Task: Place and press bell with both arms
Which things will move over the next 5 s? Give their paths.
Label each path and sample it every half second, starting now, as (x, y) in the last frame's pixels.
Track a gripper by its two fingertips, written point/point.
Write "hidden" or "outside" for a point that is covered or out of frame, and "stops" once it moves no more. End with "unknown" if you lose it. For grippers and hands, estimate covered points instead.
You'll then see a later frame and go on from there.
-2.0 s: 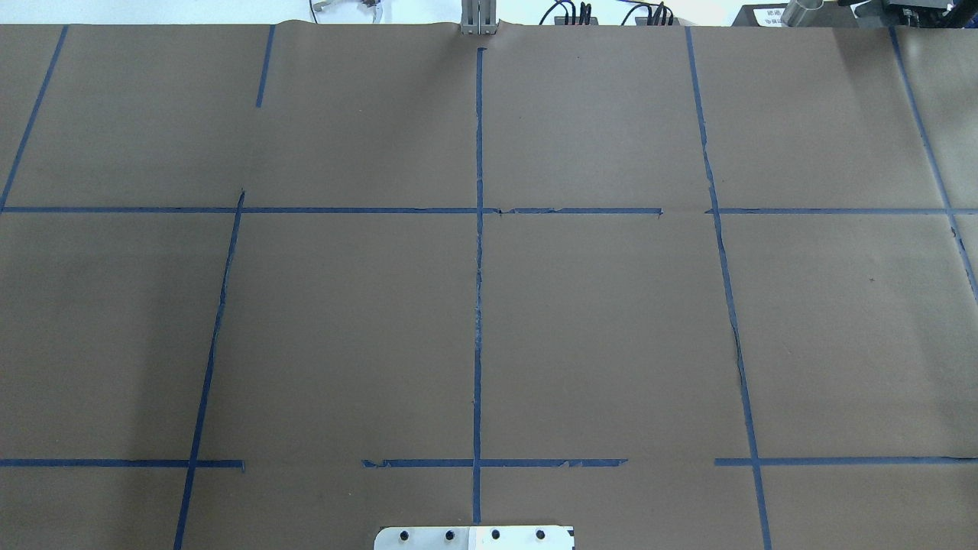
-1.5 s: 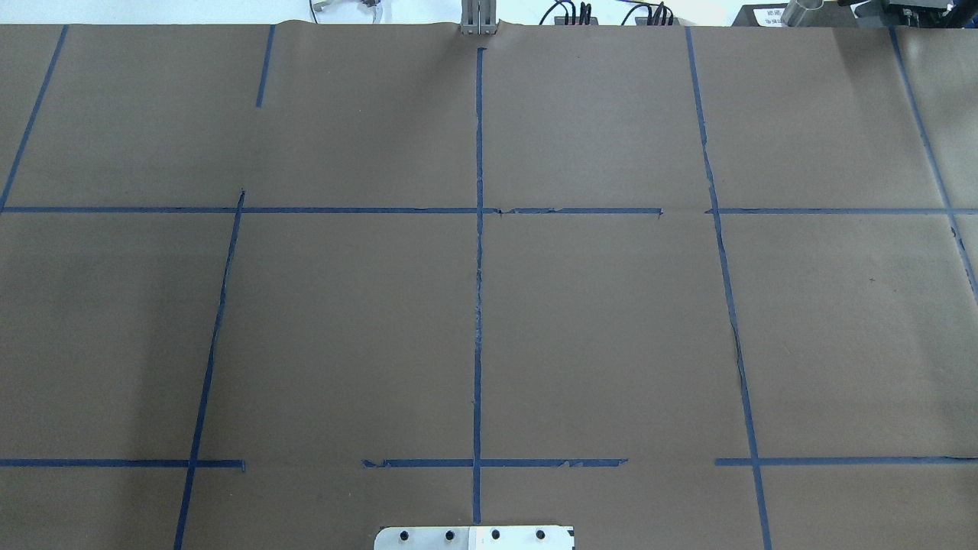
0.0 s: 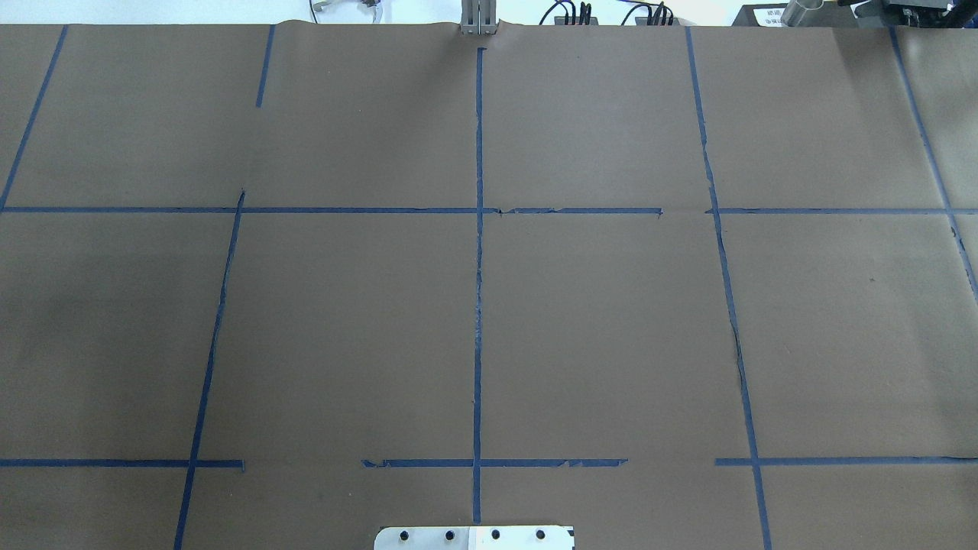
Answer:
light blue call bell: hidden hidden hidden hidden hidden hidden hidden hidden (209, 211) (358, 195) (451, 203)
robot's left gripper: outside outside outside outside outside outside outside outside/(40, 287) (187, 205)/(228, 213) (348, 185)/(388, 188) (444, 204)/(481, 203)

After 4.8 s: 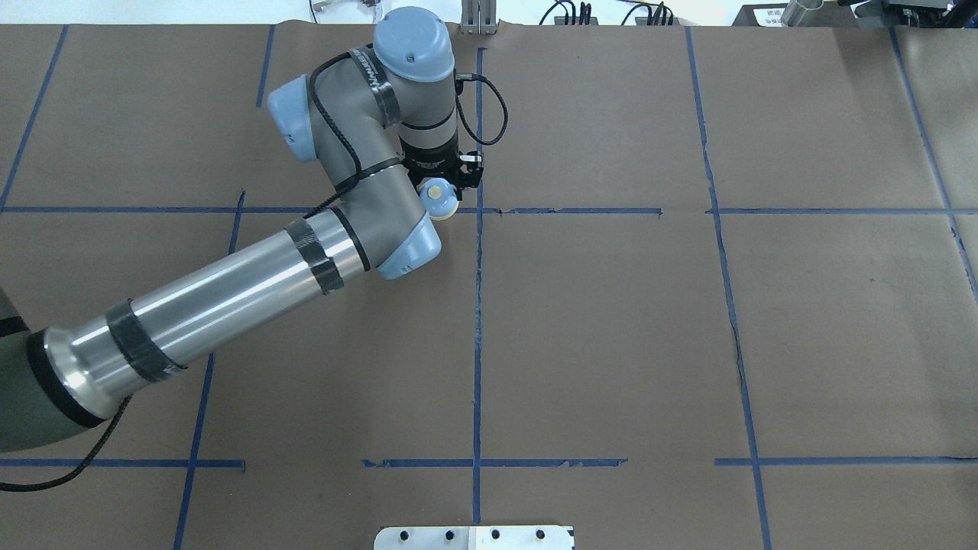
light blue call bell: (437, 197) (480, 215) stops
robot's left gripper: (420, 196)/(457, 196) (465, 214)/(501, 214) (466, 216)/(503, 216) (458, 212)/(508, 210) (434, 185)/(489, 181) (298, 178)/(356, 183) (110, 163)/(171, 174) outside outside outside outside
robot's right gripper: outside outside outside outside outside outside outside (932, 234)/outside (742, 218)/(797, 217) (555, 225)/(612, 229) (458, 209)/(511, 215)

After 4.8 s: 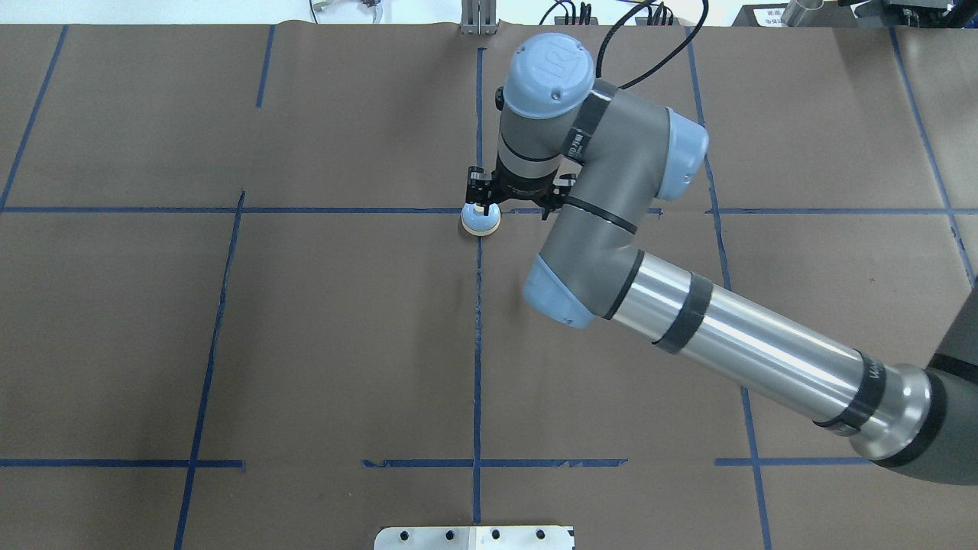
robot's right gripper: (482, 216)/(537, 221) (455, 207)/(483, 210) (473, 210)/(473, 210) (471, 209)/(471, 209) (472, 214)/(472, 214) (469, 215)/(469, 215) (464, 182)/(467, 183) (533, 146)/(568, 150) (694, 135)/(744, 132) (868, 179)/(914, 168) outside

